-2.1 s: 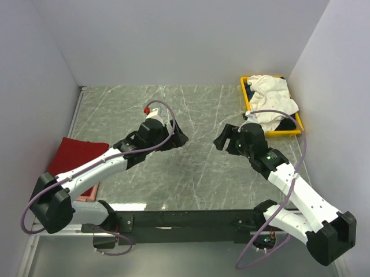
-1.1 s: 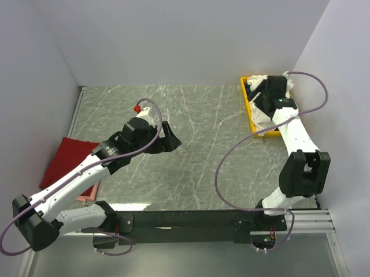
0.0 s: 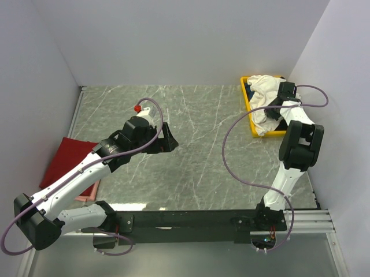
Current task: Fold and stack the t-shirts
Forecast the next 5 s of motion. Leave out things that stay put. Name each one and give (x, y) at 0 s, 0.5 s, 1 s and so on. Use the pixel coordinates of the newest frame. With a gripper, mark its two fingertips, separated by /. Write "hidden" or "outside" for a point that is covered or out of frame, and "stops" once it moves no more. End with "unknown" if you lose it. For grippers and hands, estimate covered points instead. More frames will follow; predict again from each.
white t-shirt: (269, 103) (268, 102) (240, 98) (211, 103) (193, 130) (193, 140) (193, 143) (188, 143) (180, 144) (173, 145) (173, 146)
robot's left gripper: (159, 145)/(177, 144) (158, 144)/(176, 142) (159, 142)/(177, 140) (160, 141)/(178, 139) (157, 145)/(174, 141) (148, 159)/(162, 153) (148, 160)/(159, 154) (156, 158)/(162, 155) (154, 160)/(154, 160) (128, 141)/(128, 141) (133, 159)/(133, 159)
robot's right gripper: (267, 115)/(267, 115) (274, 91)/(274, 91) (254, 48)/(254, 48) (216, 37)/(216, 37) (210, 74)/(210, 74) (220, 111)/(220, 111) (218, 112)/(218, 112) (217, 113)/(217, 113) (222, 112)/(222, 112) (228, 132)/(230, 135) (211, 145)/(218, 148)

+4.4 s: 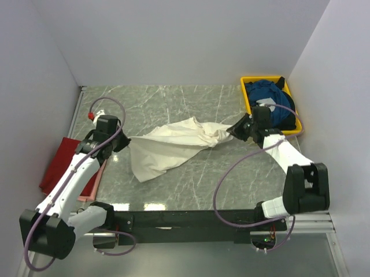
white t-shirt: (173, 145) (173, 146) (173, 147) (173, 146) (172, 145) (180, 136) (188, 128) (176, 102) (174, 57) (176, 116) (172, 122)
robot's left gripper: (129, 141)/(129, 141) (132, 159)/(132, 159) (133, 158)/(133, 158) (133, 158)/(133, 158) (124, 143)/(124, 143) (100, 103)/(100, 103) (87, 76)/(87, 76) (111, 40)/(111, 40) (93, 32)/(93, 32) (110, 138)/(110, 138) (109, 144)/(109, 144)
robot's right gripper: (228, 130)/(228, 130) (218, 140)/(224, 144) (192, 148)/(203, 148) (201, 150)/(205, 150) (221, 127)/(221, 127) (264, 98)/(264, 98) (286, 77)/(286, 77) (251, 33)/(251, 33) (257, 27)/(257, 27) (221, 159)/(226, 161) (231, 127)/(240, 133)

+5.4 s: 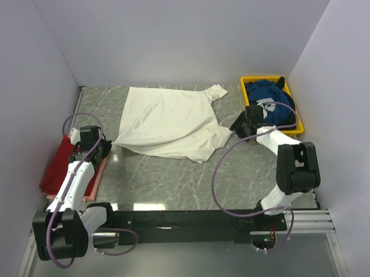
white t-shirt: (172, 122) (172, 122) (174, 122) (185, 127) (181, 126) (180, 81) (182, 74) (185, 119) (184, 122) stops
robot's left gripper: (109, 145)/(109, 145) (109, 144)/(109, 144) (105, 142)/(105, 142) (85, 121)/(85, 121) (69, 84)/(69, 84) (89, 23)/(89, 23) (91, 52)/(91, 52) (122, 147)/(122, 147) (117, 150)/(117, 150) (115, 152)/(115, 152) (114, 152)/(114, 152)
robot's right gripper: (231, 129)/(239, 135) (230, 133)/(231, 134) (240, 123)/(240, 123) (266, 112)/(266, 112) (284, 82)/(284, 82) (265, 37)/(265, 37) (259, 63)/(259, 63) (243, 134)/(247, 140) (237, 153)/(243, 159) (234, 156)/(239, 161) (233, 158)/(234, 158)

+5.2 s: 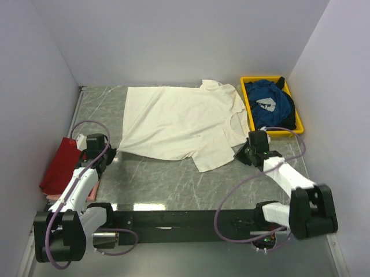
white t-shirt: (183, 123) (183, 125) (184, 130) (184, 134) (184, 134) (184, 134) (184, 133) (184, 136) (183, 132) (181, 128) (181, 125)
robot's left gripper: (113, 152)/(113, 152) (110, 157)/(110, 157) (107, 164)/(111, 158) (110, 172)/(117, 159) (111, 180)/(113, 171) (111, 174)/(111, 174) (105, 170)/(105, 170) (107, 164)/(107, 164) (116, 142)/(116, 142) (112, 142)/(112, 142) (112, 136)/(112, 136)
robot's right gripper: (235, 156)/(235, 156) (243, 158)/(243, 158) (242, 177)/(242, 177) (243, 176)/(243, 176) (242, 172)/(242, 172) (240, 167)/(240, 167) (242, 172)/(242, 172) (242, 170)/(242, 170) (234, 139)/(234, 139) (234, 126)/(234, 126) (236, 118)/(236, 118)

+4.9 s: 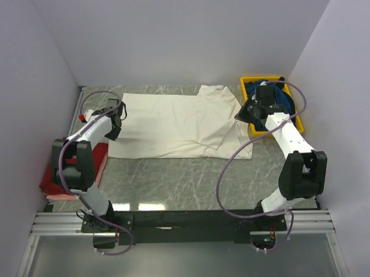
robot's left gripper: (112, 137)/(112, 137) (114, 132)/(114, 132) (115, 131)/(115, 131) (115, 131)/(115, 131) (114, 130)/(116, 128) (111, 136)/(118, 123) (120, 147)/(128, 135) stops
robot's right gripper: (236, 117)/(236, 117) (239, 118)/(239, 118) (237, 121)/(237, 121) (236, 116)/(236, 116) (233, 114)/(235, 115) (222, 128)/(228, 132) (215, 139)/(221, 143) (211, 138)/(217, 142) (211, 140)/(216, 143) (209, 129)/(209, 130) (199, 124)/(200, 125)

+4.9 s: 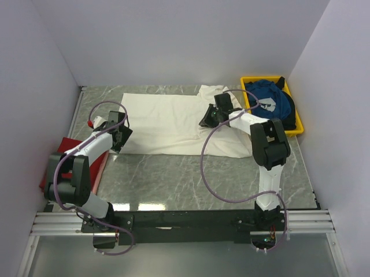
white t-shirt: (181, 123) (181, 123) (181, 123) (181, 123) (181, 123) (181, 123) (182, 123) (184, 128) (185, 136) (184, 139) (183, 140)
robot's left gripper: (120, 147)/(128, 135) (119, 147)/(127, 135) (116, 149)/(124, 135) (112, 157)/(118, 144) (112, 154)/(116, 148) (113, 152)/(114, 151) (113, 152)/(113, 152) (111, 152)/(111, 152) (109, 167)/(109, 167) (103, 172)/(109, 157) (110, 126)/(116, 117)
robot's right gripper: (199, 124)/(201, 125) (194, 122)/(200, 124) (216, 119)/(221, 122) (231, 145)/(237, 150) (241, 152)/(247, 158) (244, 153)/(249, 159) (249, 153)/(249, 153) (256, 153)/(256, 153) (257, 166)/(257, 166) (253, 159)/(260, 172) (233, 115)/(243, 122)

